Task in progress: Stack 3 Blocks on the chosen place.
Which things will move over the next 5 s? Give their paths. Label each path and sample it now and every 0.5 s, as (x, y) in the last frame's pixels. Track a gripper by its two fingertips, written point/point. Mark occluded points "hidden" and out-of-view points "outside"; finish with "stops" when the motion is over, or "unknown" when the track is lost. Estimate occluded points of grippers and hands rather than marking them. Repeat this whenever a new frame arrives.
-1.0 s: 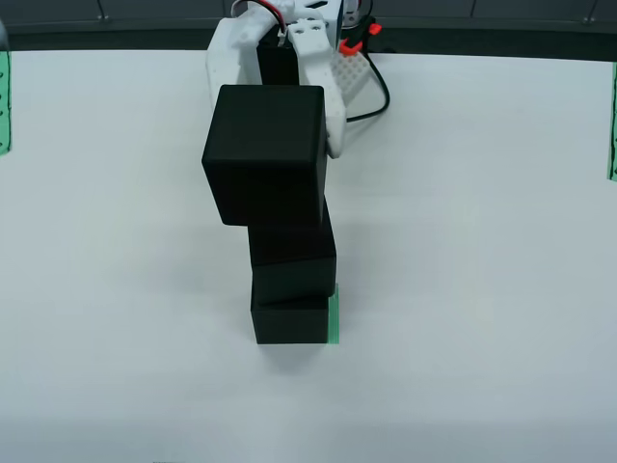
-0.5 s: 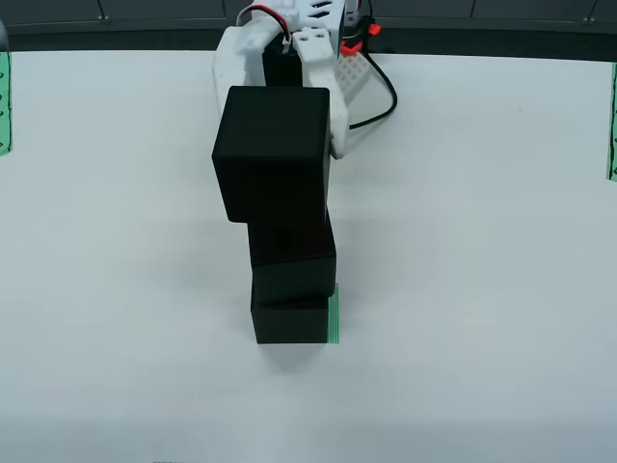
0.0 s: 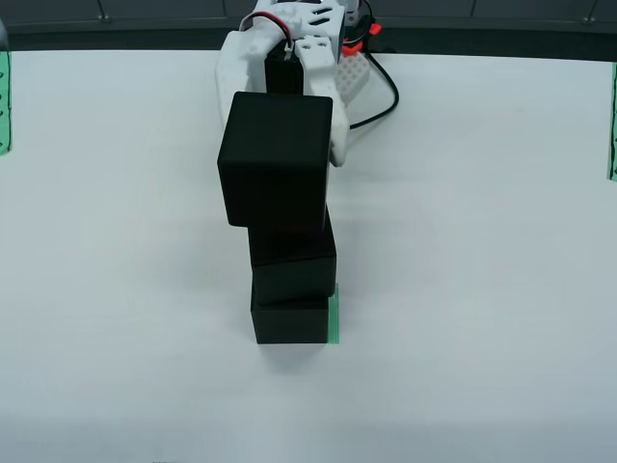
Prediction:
black cube: (277, 159) (271, 172) (274, 184) (281, 193) (281, 189) (281, 191) (281, 203) stops
white robot gripper: (229, 156)/(337, 164) (225, 167)/(330, 177) (227, 177)/(330, 188) (234, 183)/(336, 193) (234, 179)/(336, 190) (234, 180)/(336, 192) (235, 179)/(340, 190) (234, 149)/(343, 158) (258, 116)/(366, 121) (267, 101)/(347, 106) (267, 93)/(293, 93)

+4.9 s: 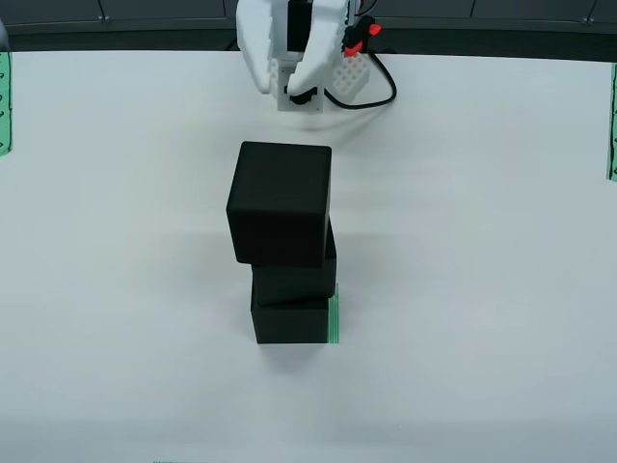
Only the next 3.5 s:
white robot gripper: (265, 93)/(291, 94) (274, 96)/(297, 90) (279, 108)/(293, 95) (289, 146)/(294, 134) (295, 150)/(292, 136) (296, 155)/(292, 142) stops

